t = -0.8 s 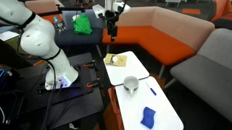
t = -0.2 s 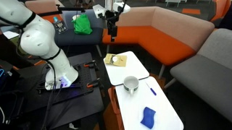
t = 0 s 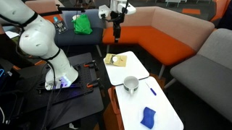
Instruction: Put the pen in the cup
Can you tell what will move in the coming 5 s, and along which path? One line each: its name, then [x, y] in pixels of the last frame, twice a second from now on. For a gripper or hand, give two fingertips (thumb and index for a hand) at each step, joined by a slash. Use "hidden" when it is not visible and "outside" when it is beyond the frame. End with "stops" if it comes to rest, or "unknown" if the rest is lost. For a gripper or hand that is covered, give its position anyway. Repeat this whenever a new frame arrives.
human hand: outside [214, 30]/[214, 34] [215, 31]/[215, 34] outside outside [221, 20]/[217, 25] outside outside outside outside outside
gripper: [116, 42]/[115, 36] [139, 54]/[141, 45] [145, 66]/[150, 58] [143, 75]/[152, 69] [143, 76]/[152, 71] [147, 83]/[156, 78] [151, 91]/[160, 86] [151, 94]/[159, 90] [153, 95]/[157, 93] [156, 94]/[157, 94] [157, 97]/[160, 97]

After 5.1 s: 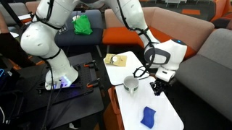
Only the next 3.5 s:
blue and white pen: hidden [149, 88] [143, 79] [138, 73] [137, 74] [135, 77] [133, 81] [131, 85]
gripper: [156, 95]/[158, 95] [149, 91]/[152, 91] [145, 85]/[148, 85] [133, 71]/[136, 72] [133, 76]/[136, 77] [132, 79]/[135, 80] [128, 76]/[133, 80] [132, 73]/[143, 78]

